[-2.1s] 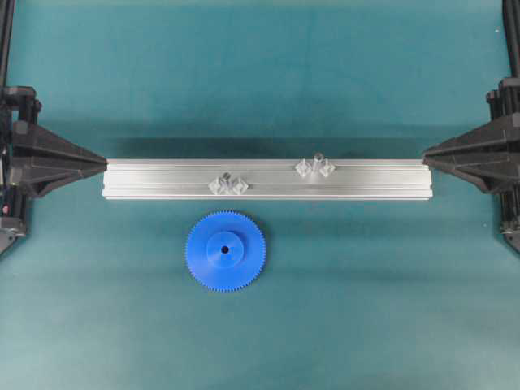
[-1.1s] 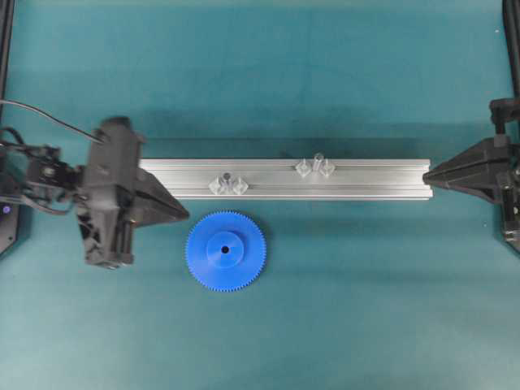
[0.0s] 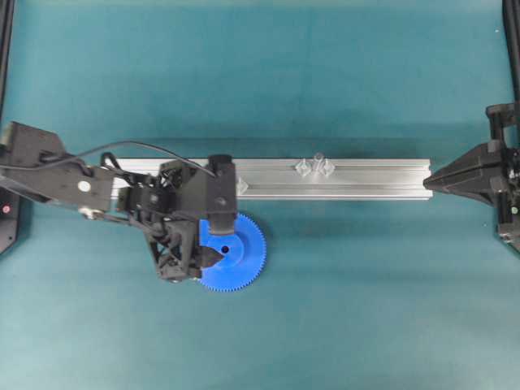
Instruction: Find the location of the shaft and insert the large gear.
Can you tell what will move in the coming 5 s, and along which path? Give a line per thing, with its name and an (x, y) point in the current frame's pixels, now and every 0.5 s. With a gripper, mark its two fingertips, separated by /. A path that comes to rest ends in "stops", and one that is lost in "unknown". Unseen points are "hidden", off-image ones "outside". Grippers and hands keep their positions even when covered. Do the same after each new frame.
large blue gear: (225, 251) (225, 251) (225, 251) (225, 251) (225, 251) (225, 251) (226, 251) (230, 251) (245, 243) (267, 223) (290, 193)
left gripper: (224, 253)/(224, 258) (229, 240)/(229, 262) (226, 231)/(225, 272) (227, 232)/(227, 272) (228, 233)/(228, 271) (229, 233)/(229, 270) (230, 233)/(230, 270) (233, 232)/(233, 269) (249, 225)/(247, 261) (270, 205)/(267, 242) (294, 174)/(289, 211)
right gripper: (423, 181)/(423, 185) (424, 181)/(424, 185) (427, 180)/(427, 184) (428, 180)/(428, 184) (428, 180)/(428, 184) (429, 180)/(429, 184) (430, 179)/(430, 183) (432, 179)/(432, 183) (433, 178)/(433, 182) (434, 177)/(434, 181) (437, 175)/(437, 179)

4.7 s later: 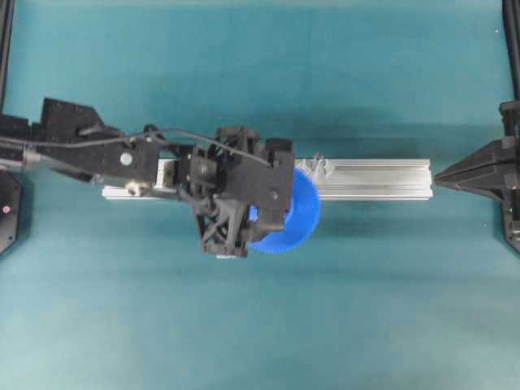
large blue gear: (277, 210) (298, 182) (316, 171) (318, 165) (320, 160) stops
left gripper: (281, 191)/(276, 228) (302, 163)/(297, 200) (318, 151)/(314, 189) (322, 146)/(319, 183) (326, 140)/(325, 178) (328, 139)/(327, 176) (327, 137)/(327, 175) (326, 137)/(328, 175) (326, 137)/(330, 175) (326, 137)/(332, 175) (323, 132)/(328, 172)
right gripper: (434, 177)/(434, 181) (440, 173)/(440, 177) stops

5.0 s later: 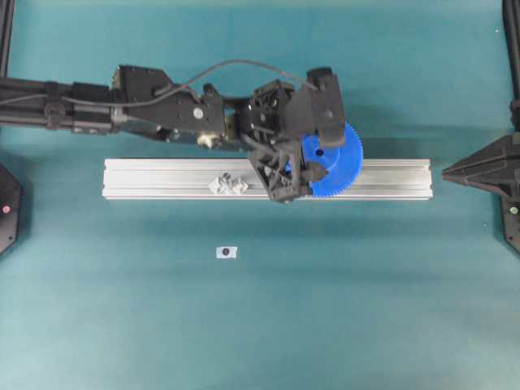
left gripper: (323, 132)/(328, 171) (322, 133)/(327, 173) (320, 135)/(326, 174) (322, 138)/(329, 176) (317, 135)/(323, 176) (298, 131)/(303, 175) (269, 131)/(275, 177) (239, 132)/(244, 179) (211, 134)/(215, 182) (191, 135)/(195, 184) (183, 135)/(186, 184)

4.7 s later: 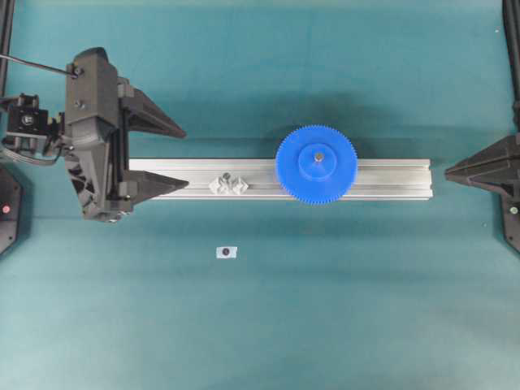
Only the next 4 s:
left gripper: (186, 135)/(189, 184) (181, 136)/(184, 185) (176, 137)/(179, 186) (171, 137)/(173, 186) (162, 137)/(163, 186) (159, 139)/(161, 188) (157, 139)/(159, 188) (155, 139)/(157, 189) (153, 141)/(154, 190)

